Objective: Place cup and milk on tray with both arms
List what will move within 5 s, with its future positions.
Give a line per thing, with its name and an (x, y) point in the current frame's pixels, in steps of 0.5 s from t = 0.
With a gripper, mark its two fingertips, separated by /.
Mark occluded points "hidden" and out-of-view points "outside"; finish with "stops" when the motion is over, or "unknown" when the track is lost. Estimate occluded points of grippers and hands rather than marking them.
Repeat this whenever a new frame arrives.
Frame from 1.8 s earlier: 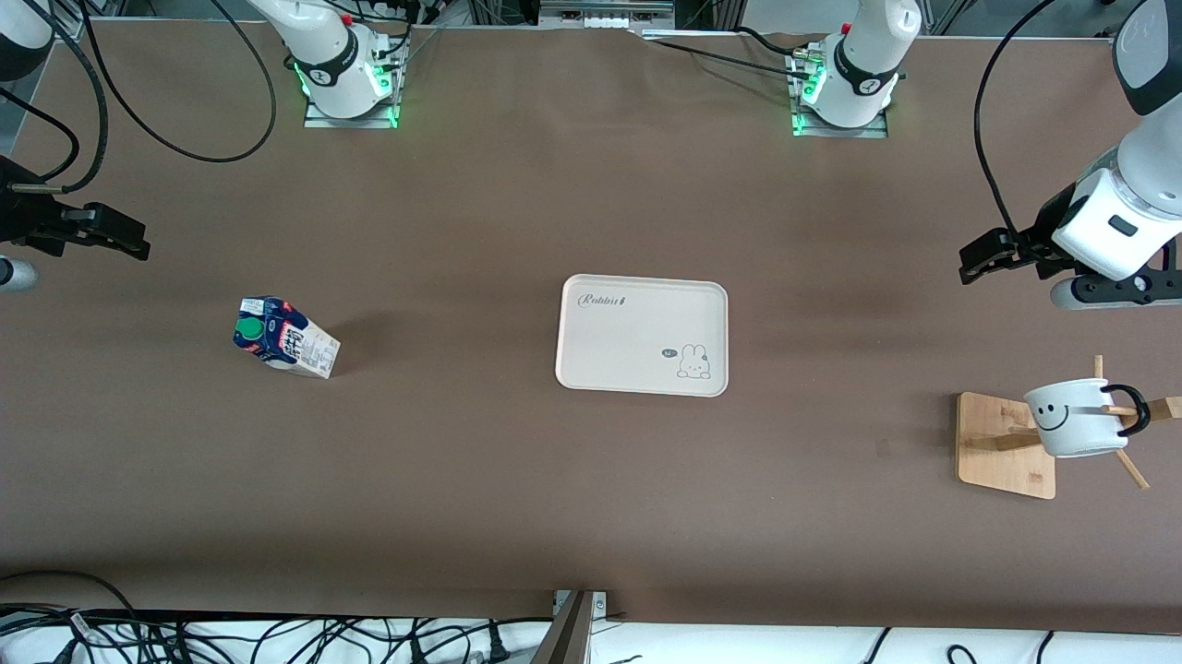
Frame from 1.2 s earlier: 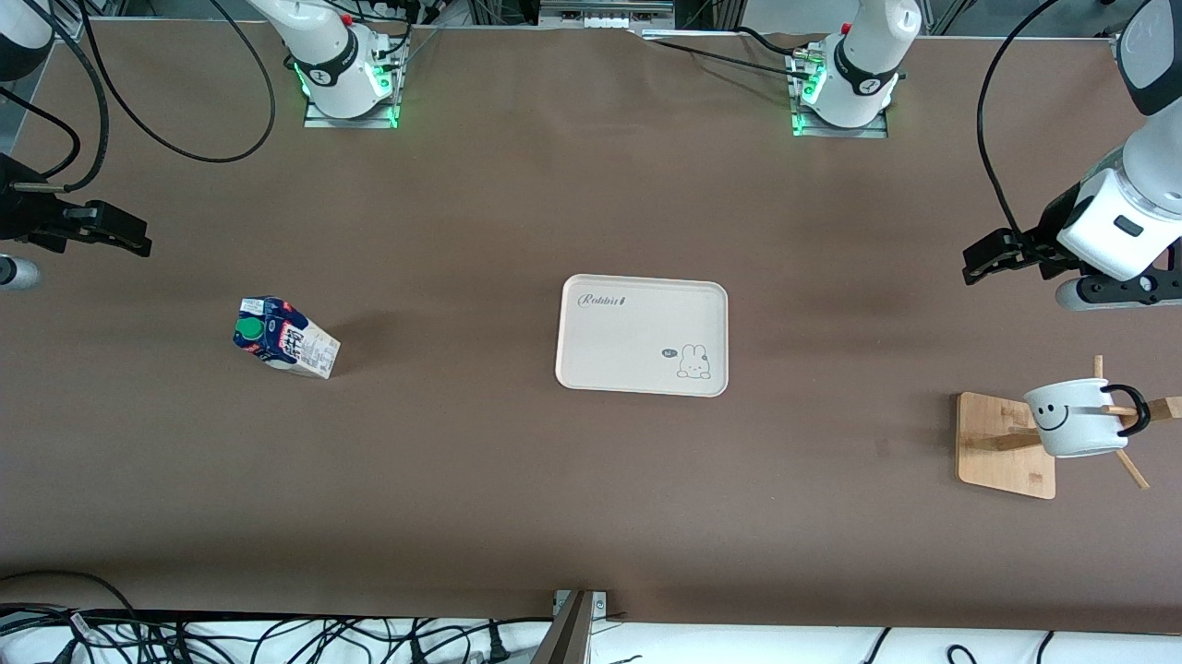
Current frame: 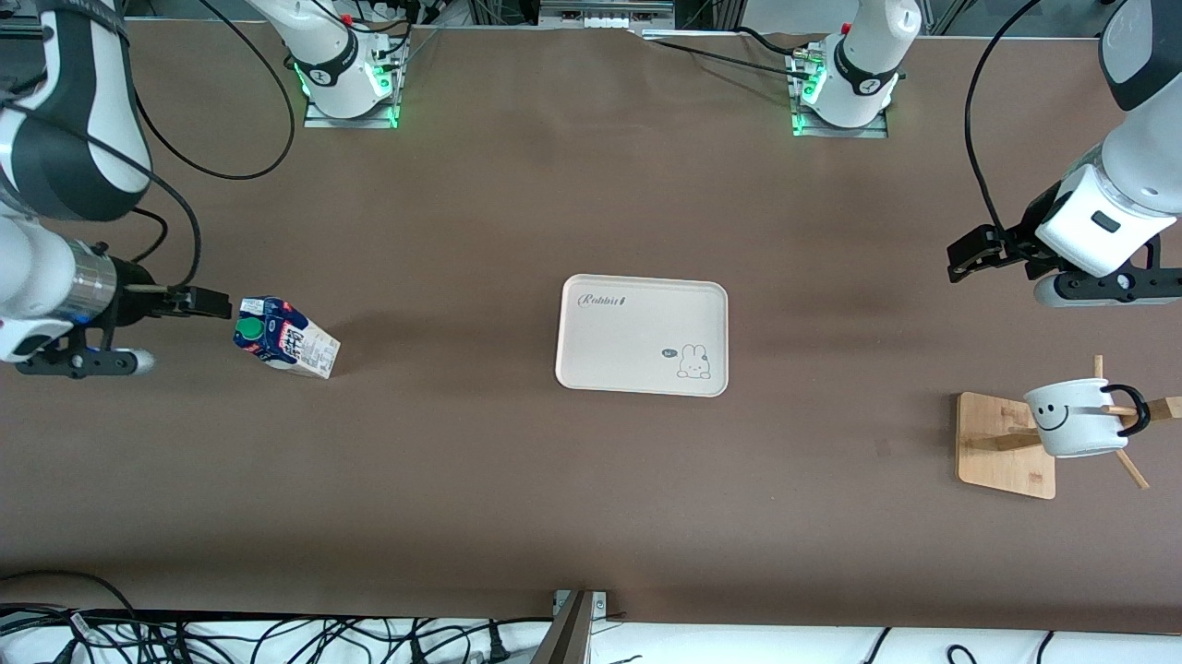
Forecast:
robot's left gripper: (953, 275)/(1023, 273) (954, 276)/(1024, 273) (950, 275)/(1021, 273) (950, 276)/(1021, 274) (959, 280)/(1029, 276) (967, 294)/(1036, 289) (958, 330)/(1022, 324) (962, 325)/(1021, 317) (1000, 340)/(1061, 331) (1002, 349)/(1062, 340) (1000, 355)/(1057, 346)
robot's right gripper: (160, 310)/(224, 312) (185, 330)/(245, 332) (199, 329)/(256, 331) (211, 321)/(267, 323) (215, 321)/(270, 323) (221, 329)/(275, 331) (227, 326)/(280, 328) (227, 324)/(280, 326) (247, 324)/(268, 325) (245, 326)/(265, 327) (263, 312)/(283, 312)

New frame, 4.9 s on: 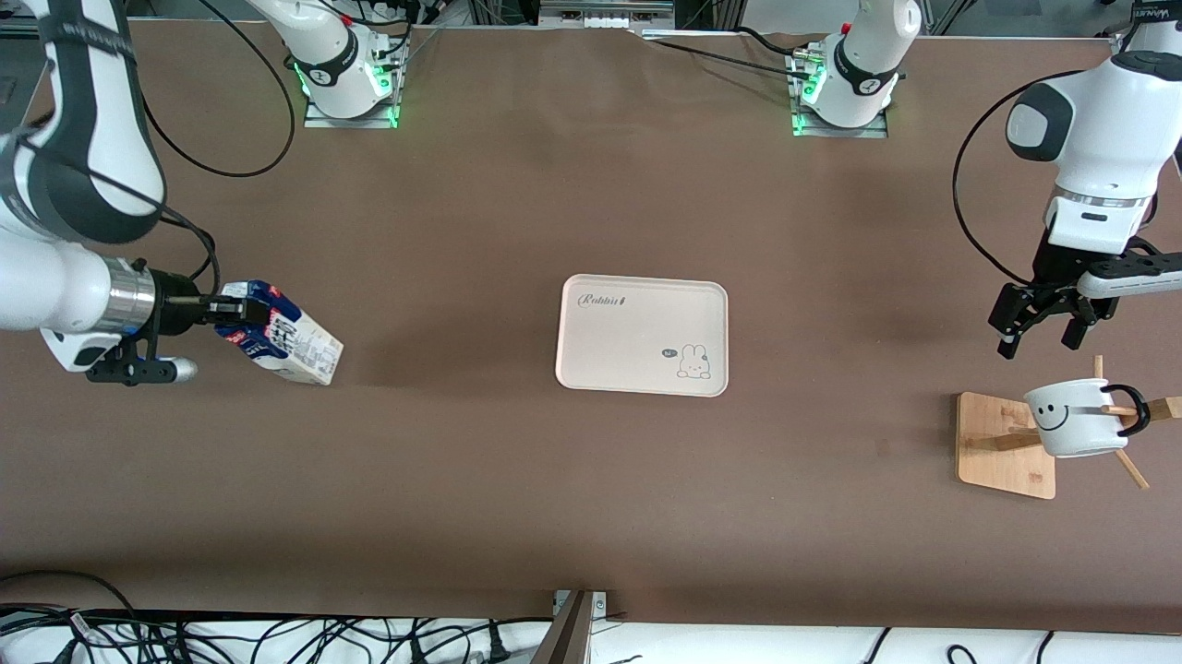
blue and white milk carton: (283, 334) (371, 325) (459, 316) (529, 300) (582, 278) (584, 275) (613, 284) (605, 293) (597, 300) stops
robot's left gripper: (1007, 356)/(1065, 348) (987, 353)/(1042, 343) (984, 369)/(1038, 360) (1005, 384)/(1061, 374) (1009, 400)/(1066, 391) (1005, 408)/(1064, 400) (1026, 405)/(1087, 397) (1028, 405)/(1086, 397) (1042, 409)/(1067, 406) (1048, 409)/(1053, 408) (1028, 411)/(1034, 411)
robot's right gripper: (249, 317)/(268, 317) (327, 299)/(347, 295) (435, 270)/(455, 267) (525, 283)/(545, 283) (563, 259)/(582, 260) (567, 259)/(585, 260) (598, 268)/(616, 269) (587, 281)/(605, 281) (579, 289)/(597, 288) (580, 291)/(598, 290) (570, 291)/(588, 289)

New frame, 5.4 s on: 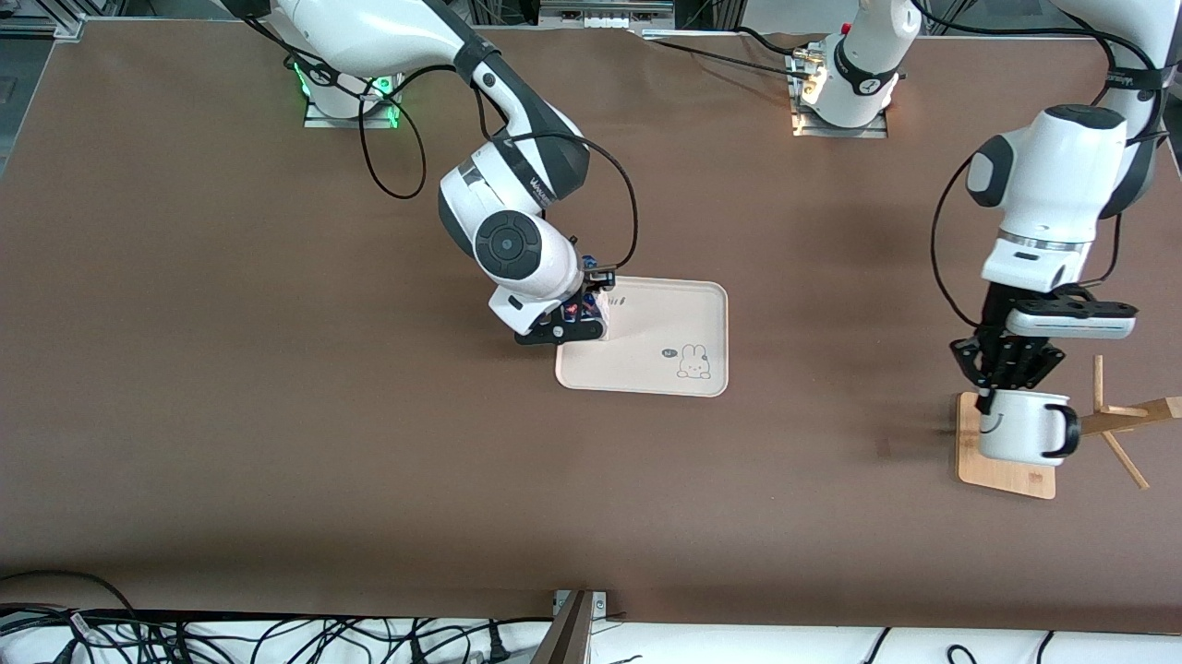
white smiley mug: (1025, 428) (936, 404) (880, 372) (841, 362) (786, 357) (731, 342) (711, 330) hidden hidden hidden (704, 315)
robot's left gripper: (983, 412)/(989, 412) (899, 383)/(904, 384) (853, 344)/(858, 345) (818, 334)/(823, 334) (771, 337)/(776, 338) (707, 334)/(712, 334) (687, 324)/(691, 324) (679, 311)/(683, 311) (672, 306)/(676, 306) (655, 308)/(691, 309) (655, 320)/(705, 317)
robot's right gripper: (564, 292)/(593, 289) (559, 294)/(612, 288) (523, 271)/(586, 263) (384, 281)/(452, 285) (301, 289)/(369, 299) (161, 282)/(228, 307) (19, 301)/(90, 312) (38, 285)/(107, 293) (98, 296)/(174, 294) (102, 288)/(176, 295) (105, 283)/(176, 296)

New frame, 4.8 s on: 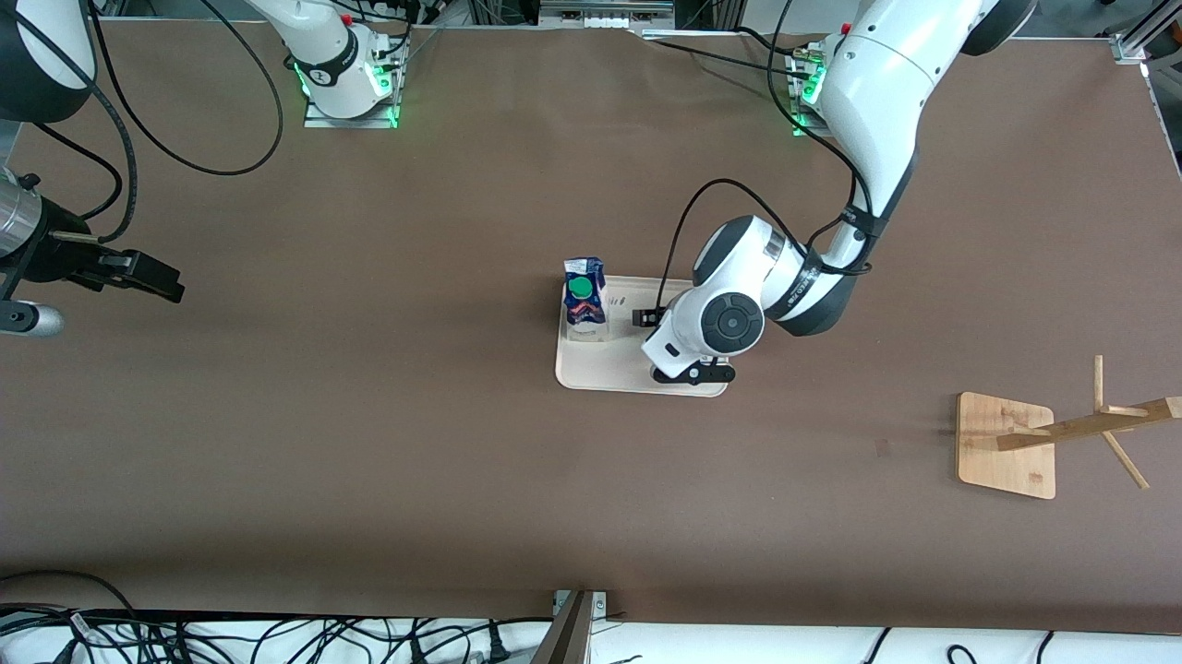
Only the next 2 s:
robot's left gripper: (648, 316)/(697, 315) (701, 337)/(755, 329) (830, 327)/(888, 310) (958, 285)/(1025, 280) (989, 277)/(1061, 274)
robot's right gripper: (104, 284)/(176, 295) (100, 283)/(170, 296) (78, 284)/(150, 293) (72, 281)/(145, 291) (84, 280)/(154, 290)

